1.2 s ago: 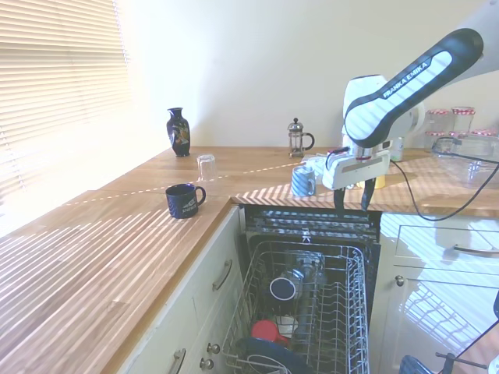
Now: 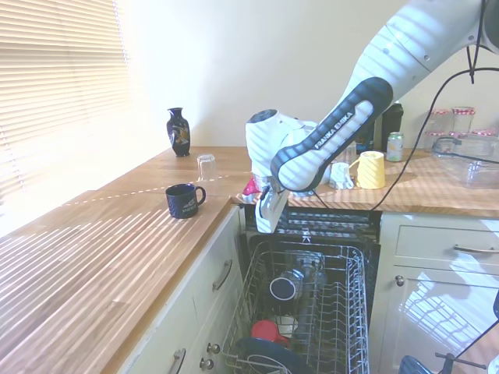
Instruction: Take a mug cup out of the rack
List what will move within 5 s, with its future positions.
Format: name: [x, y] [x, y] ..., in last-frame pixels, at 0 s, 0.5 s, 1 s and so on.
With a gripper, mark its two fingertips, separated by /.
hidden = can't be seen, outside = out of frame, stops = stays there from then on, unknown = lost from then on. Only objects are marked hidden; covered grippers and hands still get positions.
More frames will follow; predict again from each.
dark blue mug with white rim: [283, 295] [283, 295] [283, 295] [283, 295] [283, 295] [283, 295] [283, 295] [285, 295] [290, 289] [295, 282] [301, 242]
gripper: [284, 226]/[277, 246] [277, 252]/[270, 271] [264, 264]/[259, 285] [260, 275]/[255, 295] [265, 284]/[261, 304] [268, 285]/[264, 304] [268, 289]/[265, 302] [271, 297]/[270, 301] [271, 298]/[271, 299] [276, 281]/[276, 283] [283, 254]/[282, 255]

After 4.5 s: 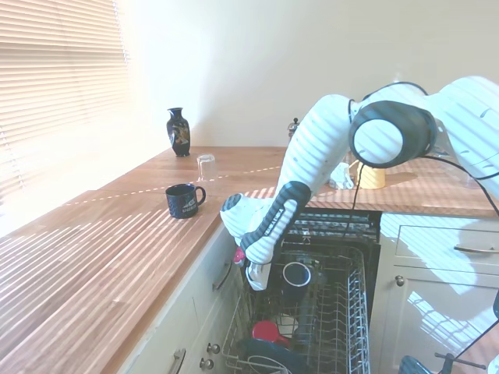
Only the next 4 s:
dark blue mug with white rim: [295, 282] [301, 242] [308, 203] [325, 179] [338, 177] stops
gripper: [276, 281]/[276, 283] [283, 254]/[282, 255] [290, 202]/[290, 204] [311, 177]/[310, 178] [323, 178]/[322, 179] [326, 183]/[325, 184] [324, 185]/[324, 186] [324, 185]/[324, 186] [325, 180]/[324, 184]

